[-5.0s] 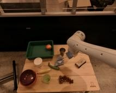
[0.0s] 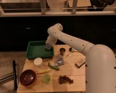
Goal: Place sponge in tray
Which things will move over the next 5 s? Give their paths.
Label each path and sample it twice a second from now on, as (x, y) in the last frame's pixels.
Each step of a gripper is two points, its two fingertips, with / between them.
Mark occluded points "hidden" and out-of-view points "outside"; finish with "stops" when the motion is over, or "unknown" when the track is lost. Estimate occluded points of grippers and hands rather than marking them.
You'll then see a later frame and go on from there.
blue sponge: (48, 47) (48, 47) (47, 47) (46, 48) (46, 48) (45, 48) (45, 48) (44, 48) (44, 49) (44, 50) (45, 52)
robot's right gripper: (50, 45)/(49, 45) (49, 45)/(47, 45) (47, 46)/(46, 45) (46, 46)/(45, 46) (46, 47)/(44, 47) (45, 47)/(44, 47) (45, 48)/(44, 47) (45, 48)/(43, 47) (48, 49)/(40, 47) (48, 50)/(38, 48) (48, 51)/(37, 49)

